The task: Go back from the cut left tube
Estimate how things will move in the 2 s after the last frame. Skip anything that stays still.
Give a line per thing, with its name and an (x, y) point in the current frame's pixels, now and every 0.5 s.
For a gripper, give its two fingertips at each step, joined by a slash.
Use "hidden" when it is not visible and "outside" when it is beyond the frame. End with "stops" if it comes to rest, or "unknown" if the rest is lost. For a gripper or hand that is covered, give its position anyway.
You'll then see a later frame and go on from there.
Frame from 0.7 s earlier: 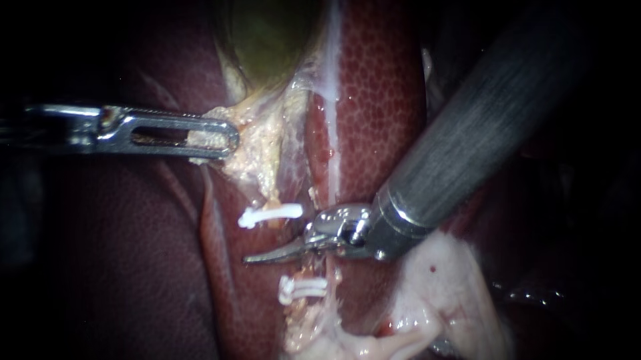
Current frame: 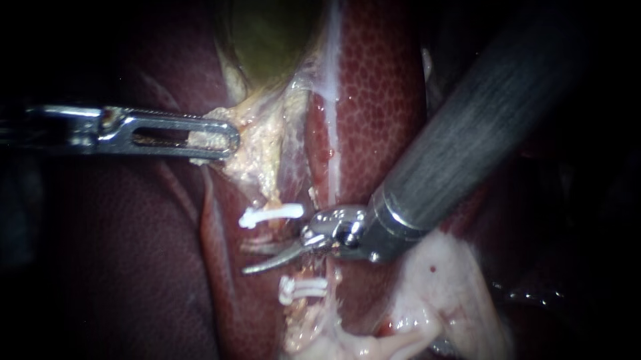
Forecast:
gallbladder with clipped duct: (268, 100) (268, 100) (268, 100) (271, 101) (284, 102)
left gripper: (238, 137)/(236, 143) (238, 137)/(236, 143) (238, 137)/(236, 143) (244, 139)/(242, 145) (281, 153)/(279, 159)
right gripper: (240, 247)/(243, 271) (263, 252)/(271, 291) (327, 217)/(336, 265) (387, 175)/(398, 230) (394, 167)/(404, 224)

